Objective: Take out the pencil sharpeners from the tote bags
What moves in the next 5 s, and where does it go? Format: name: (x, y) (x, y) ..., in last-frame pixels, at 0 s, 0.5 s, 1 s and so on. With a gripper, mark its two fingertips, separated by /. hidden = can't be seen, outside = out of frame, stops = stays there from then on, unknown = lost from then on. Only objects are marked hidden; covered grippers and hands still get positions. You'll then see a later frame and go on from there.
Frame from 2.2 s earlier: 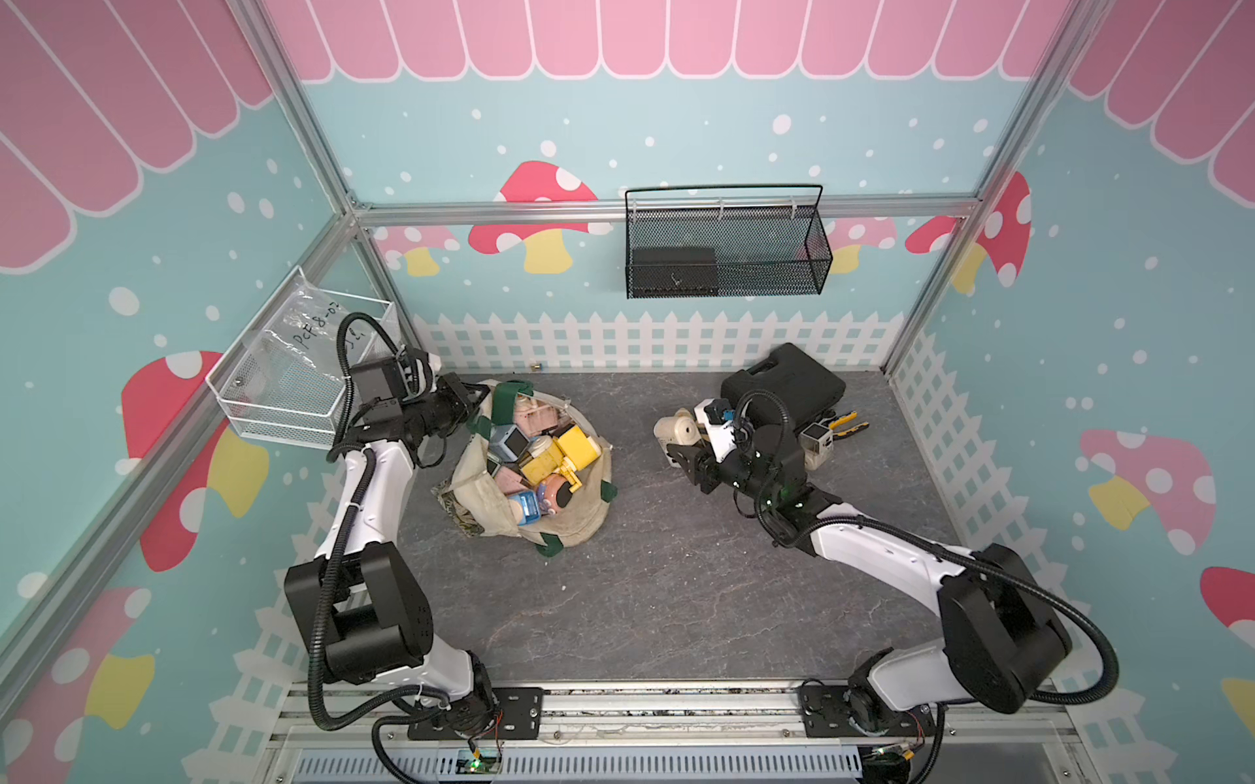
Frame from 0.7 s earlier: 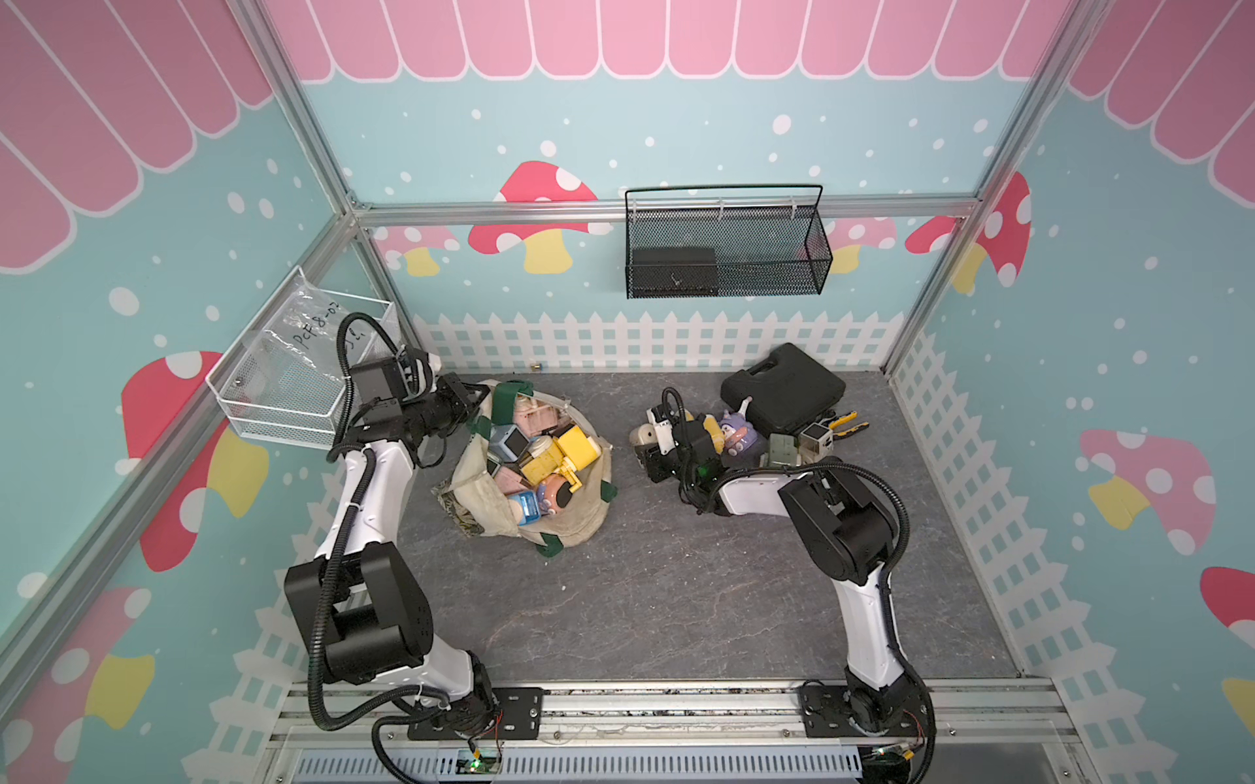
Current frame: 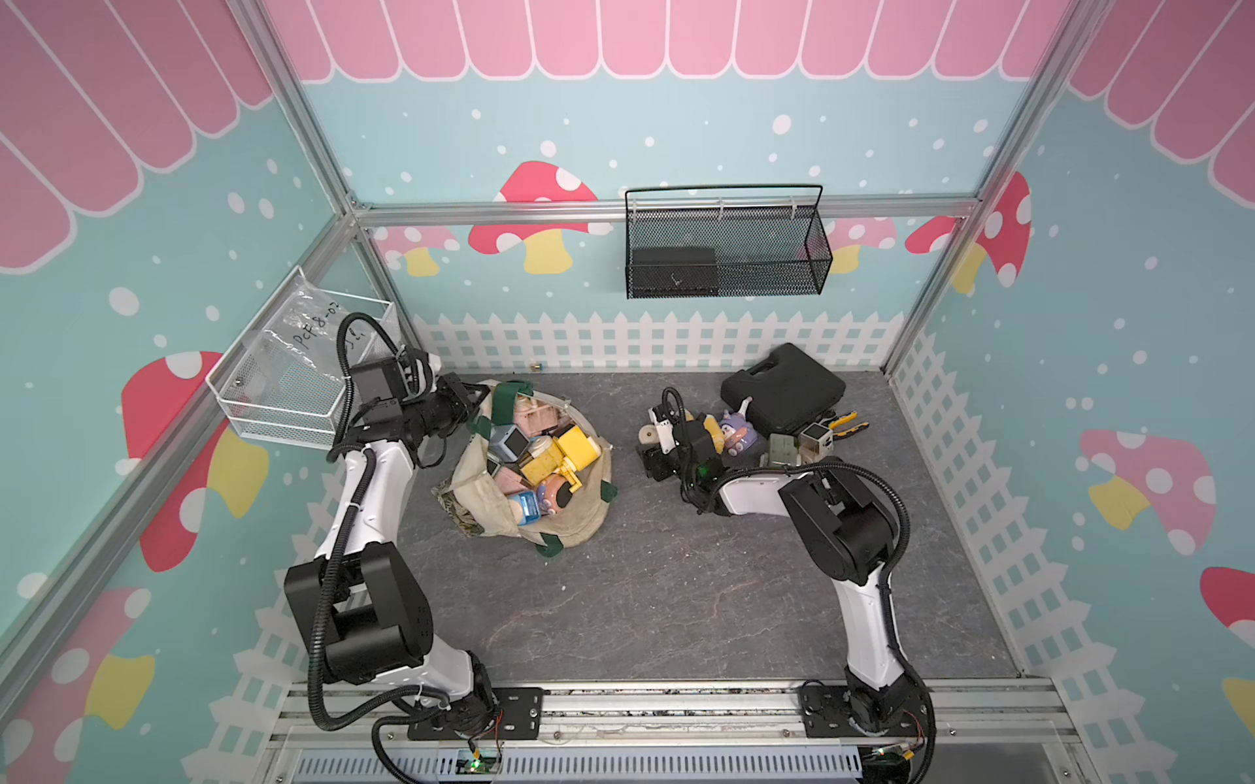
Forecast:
blue pencil sharpener: (526, 506) (526, 506) (526, 506) (526, 506) (526, 506) (526, 506) (527, 509) (527, 513) (531, 516) (545, 506) (587, 498)
robot's right gripper: (638, 448)/(664, 436) (633, 414)/(663, 398) (655, 427)/(681, 407) (589, 490)/(603, 464) (544, 511)/(557, 486) (539, 520)/(542, 479) (528, 532)/(524, 488) (518, 529)/(515, 491) (520, 529)/(518, 497) (546, 526)/(548, 494) (600, 499)/(609, 467)

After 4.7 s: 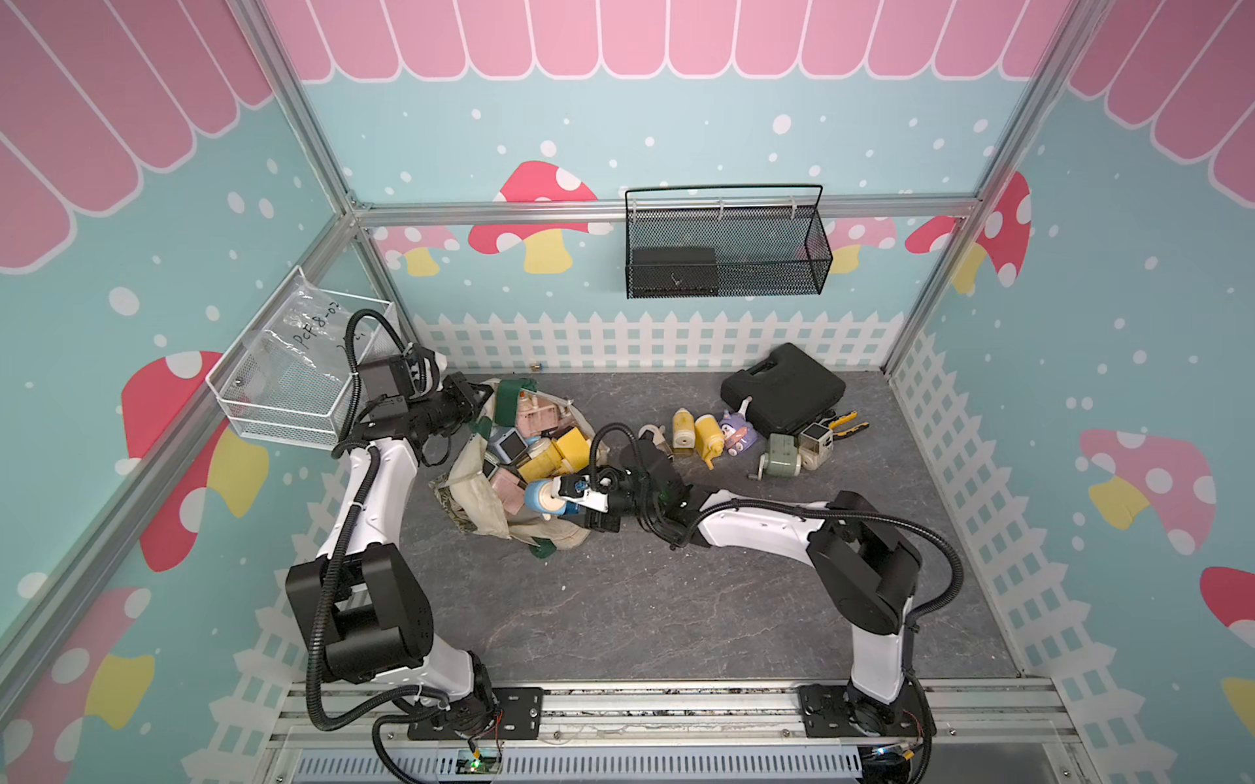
blue pencil sharpener: (551, 498) (611, 498) (642, 493) stops
robot's right gripper: (560, 515)/(565, 482) (627, 504)/(639, 474) (641, 516)/(656, 494) (642, 504)/(660, 487) (639, 502)/(662, 480) (639, 510)/(666, 483) (652, 494)/(680, 463) (583, 488)/(602, 455) (548, 473)/(572, 444) (541, 458)/(572, 429) (547, 450)/(582, 423)

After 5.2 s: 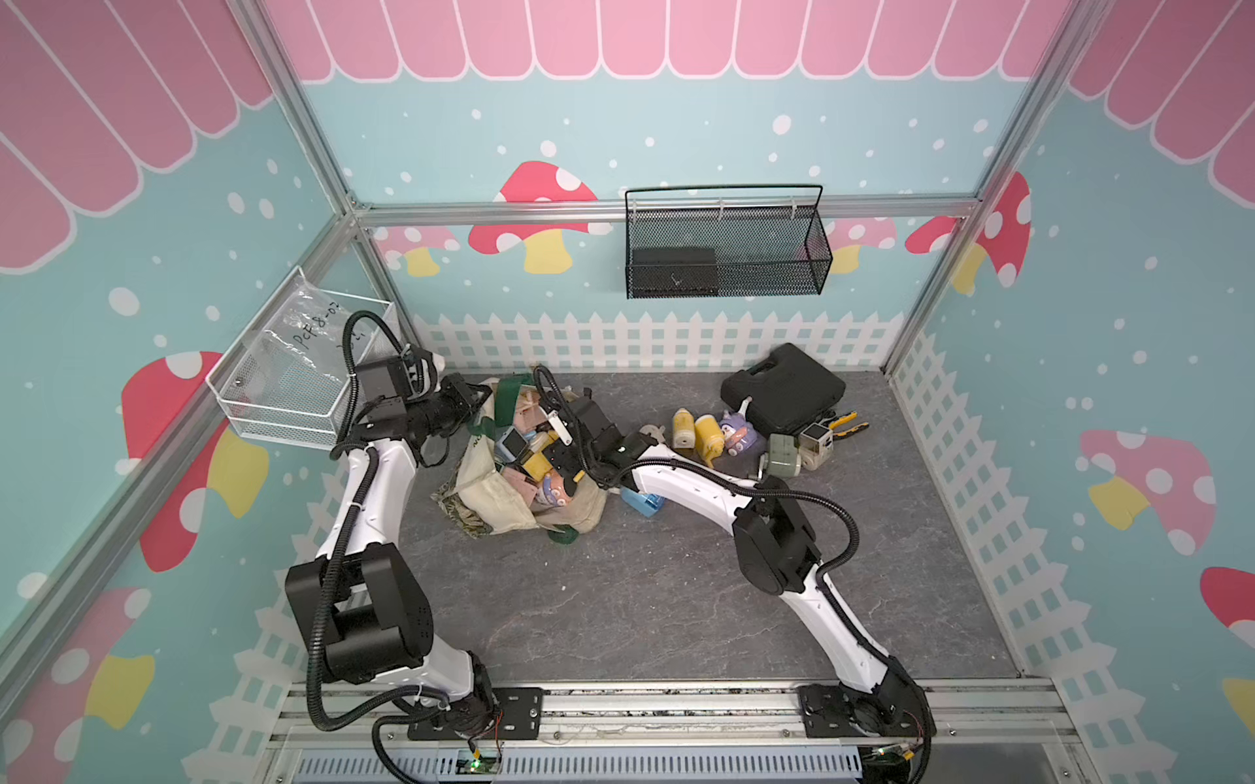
pink and purple pencil sharpener: (555, 490) (554, 489) (541, 503) (535, 512) stops
yellow pencil sharpener: hidden (563, 431) (564, 443) (564, 455) (561, 461) (554, 465) (545, 473) stops
robot's right gripper: (548, 451)/(578, 426) (534, 500)/(552, 471) (530, 527)/(546, 498) (494, 571)/(507, 533) (533, 511)/(548, 479) (536, 526)/(539, 482) (537, 533)/(535, 488) (537, 530)/(535, 494) (532, 527)/(531, 494) (535, 528)/(535, 495) (540, 530)/(541, 500)

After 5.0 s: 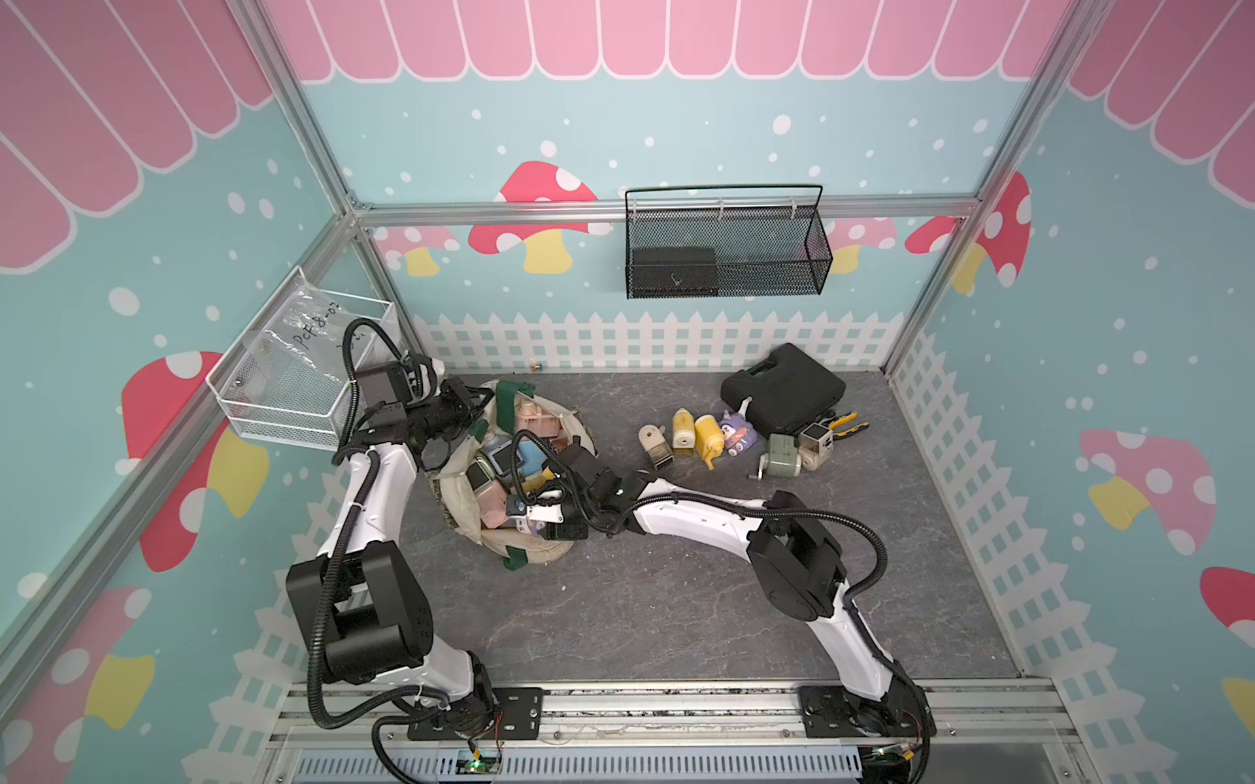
pink and purple pencil sharpener: (527, 517) (524, 514) (514, 496) (514, 500) (515, 505) (516, 510) (515, 513) (515, 515) (524, 502) (579, 492) (666, 493)
robot's right gripper: (540, 530)/(541, 500) (529, 527)/(533, 497) (514, 506)/(525, 482) (514, 527)/(532, 491) (516, 509)/(529, 463) (516, 527)/(528, 482) (512, 532)/(524, 495) (512, 532)/(524, 495) (519, 519)/(532, 479) (563, 511)/(582, 465) (657, 506)/(682, 476)

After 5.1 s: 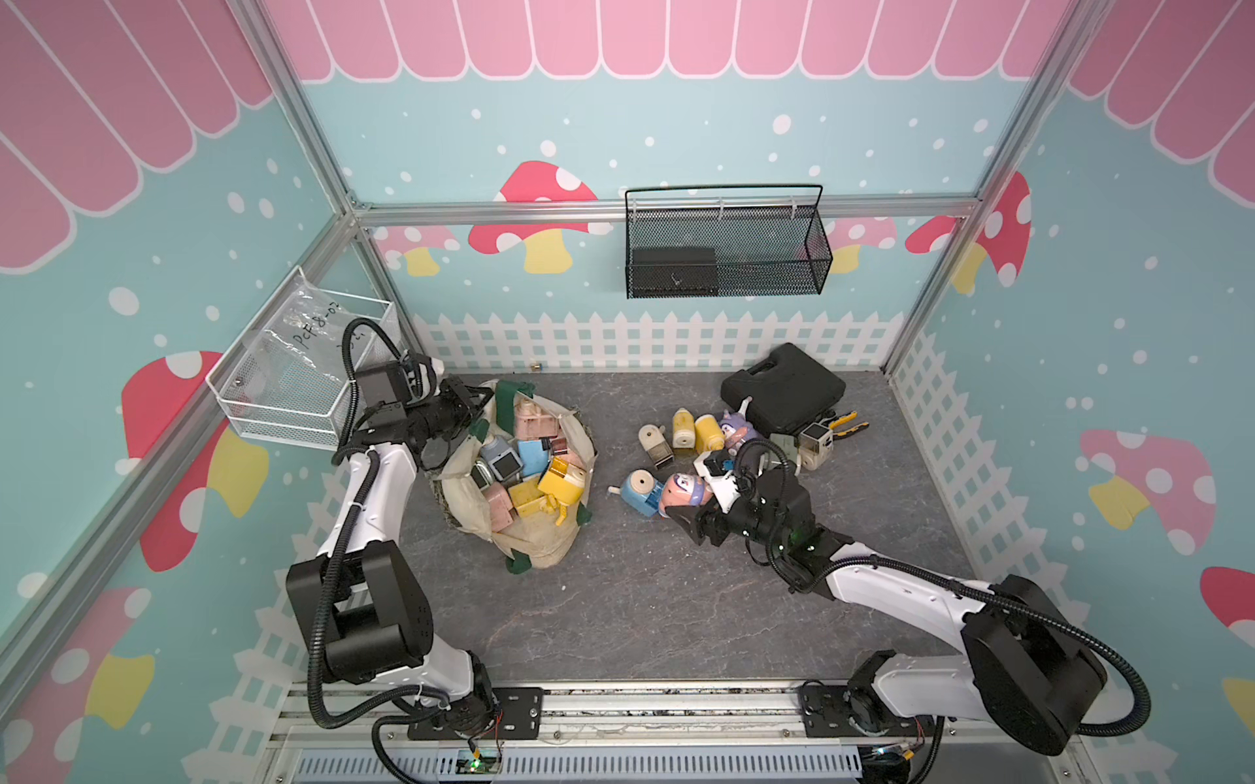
robot's right gripper: (667, 507)/(693, 481) (677, 503)/(701, 489) (668, 502)/(694, 489) (669, 499)/(699, 484) (667, 469)/(693, 449) (569, 482)/(588, 456) (525, 497)/(552, 461) (533, 488)/(563, 451) (541, 487)/(564, 455) (543, 483)/(560, 457) (527, 475)/(546, 449)

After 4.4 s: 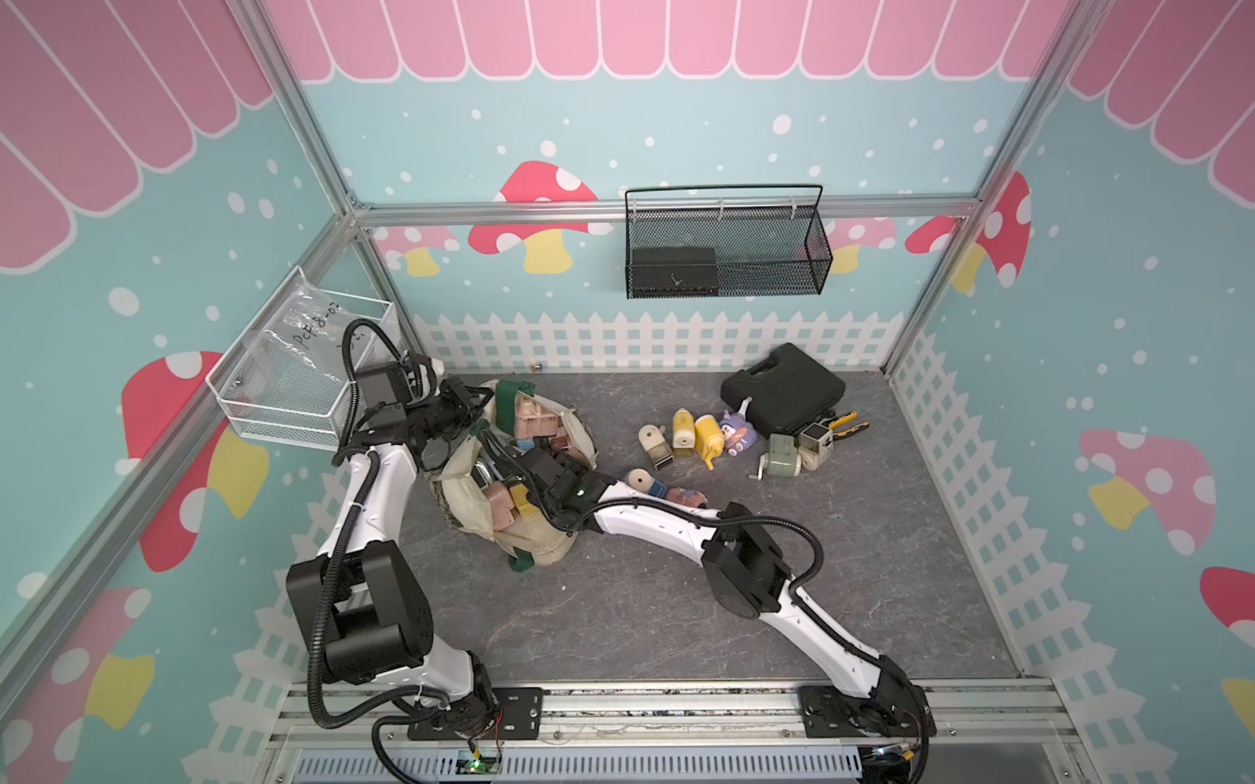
yellow pencil sharpener: hidden hidden (555, 494) (616, 495) (692, 495) (734, 497) (727, 500) stops
robot's right gripper: (543, 483)/(561, 458) (531, 480)/(549, 454) (520, 478)/(541, 450) (556, 459)/(581, 430) (683, 450)/(711, 434) (724, 485)/(752, 476) (709, 496)/(734, 489) (699, 490)/(731, 481) (705, 469)/(737, 456) (632, 493)/(656, 462) (521, 504)/(542, 471)

